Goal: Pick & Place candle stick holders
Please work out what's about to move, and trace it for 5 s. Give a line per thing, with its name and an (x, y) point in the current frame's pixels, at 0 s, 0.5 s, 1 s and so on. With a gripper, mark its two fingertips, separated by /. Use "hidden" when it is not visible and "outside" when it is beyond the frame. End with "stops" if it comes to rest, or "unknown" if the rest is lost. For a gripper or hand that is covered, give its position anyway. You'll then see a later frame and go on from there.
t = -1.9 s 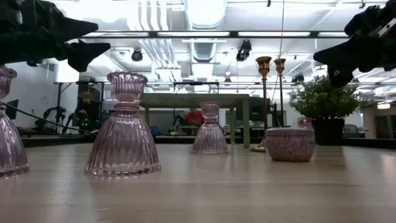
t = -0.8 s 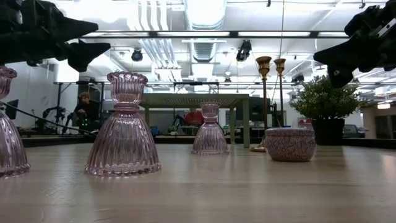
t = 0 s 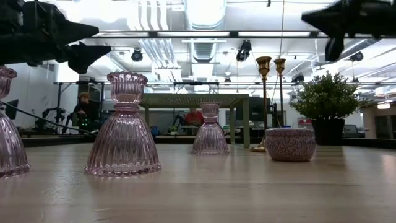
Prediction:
brass candlestick holder: (282, 103) (282, 103) (282, 103) (282, 103) (282, 103) (282, 103) (277, 88) (260, 53) (234, 53) (222, 62) (221, 65)
robot's right gripper: (300, 17)/(300, 17) (300, 58)/(301, 58) (290, 79)/(296, 81) (282, 80)/(293, 81) (277, 82)/(286, 83) (274, 85)/(280, 86) (272, 71)/(273, 71) (260, 27)/(260, 27) (230, 27)/(230, 27) (220, 42)/(221, 43) (218, 51)/(218, 51)

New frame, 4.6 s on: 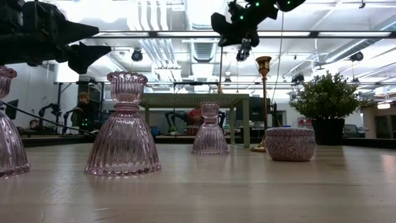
brass candlestick holder: (265, 104) (265, 104) (265, 104) (265, 104) (265, 104) (265, 104) (265, 104) (265, 104) (265, 104) (264, 101) (260, 87)
robot's right gripper: (220, 45)/(220, 45) (217, 52)/(218, 52) (217, 53)/(218, 53) (217, 50)/(221, 51) (223, 46)/(230, 48) (241, 30)/(245, 35) (272, 24)/(273, 34) (284, 58)/(284, 67) (274, 87)/(276, 92) (259, 92)/(262, 97) (256, 91)/(257, 93)

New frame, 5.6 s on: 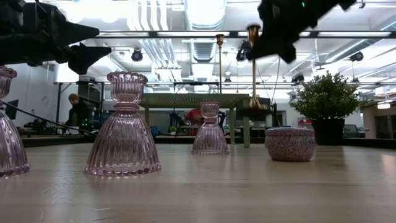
brass candlestick holder: (254, 70) (240, 61) (225, 53) (221, 60) (221, 65) stops
robot's left gripper: (111, 55)/(99, 40) (111, 55)/(100, 40) (111, 56)/(99, 41) (111, 56)/(100, 41) (111, 56)/(99, 41) (111, 56)/(99, 41) (111, 56)/(99, 41) (111, 56)/(99, 41) (111, 56)/(100, 41) (111, 56)/(99, 41) (110, 50)/(96, 19)
robot's right gripper: (247, 57)/(247, 57) (233, 21)/(233, 21) (221, 44)/(221, 45) (215, 53)/(215, 53) (217, 59)/(218, 59) (218, 60)/(219, 60) (217, 61)/(218, 61) (217, 61)/(218, 61) (216, 61)/(219, 62) (216, 57)/(222, 58) (224, 51)/(232, 53)

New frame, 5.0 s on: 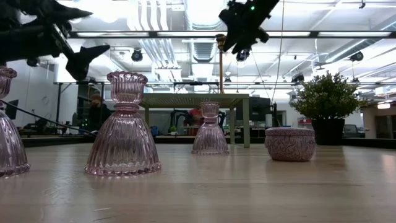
robot's left gripper: (110, 50)/(96, 19) (104, 17)/outside outside outside outside outside outside outside outside outside outside
robot's right gripper: (224, 51)/(232, 53) (229, 24)/(236, 30) (227, 15)/(233, 22) outside outside outside outside outside outside outside outside

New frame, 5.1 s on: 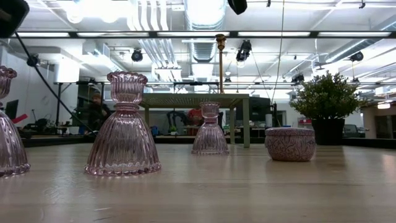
tall brass candlestick holder: hidden hidden hidden (7, 43) (39, 34) (90, 23) (116, 18) (127, 16) (139, 14) (129, 8) (132, 12)

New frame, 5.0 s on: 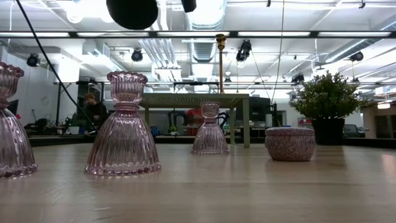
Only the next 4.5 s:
tall brass candlestick holder: (132, 12) (147, 13) (196, 22) (223, 34) (231, 44) (229, 49) (223, 52) stops
robot's right gripper: outside outside outside (221, 14)/(221, 14) (230, 41)/(230, 41) (230, 42)/(230, 42) (221, 50)/(222, 50) (221, 51)/(221, 51) (221, 51)/(222, 51) (219, 46)/(224, 47)

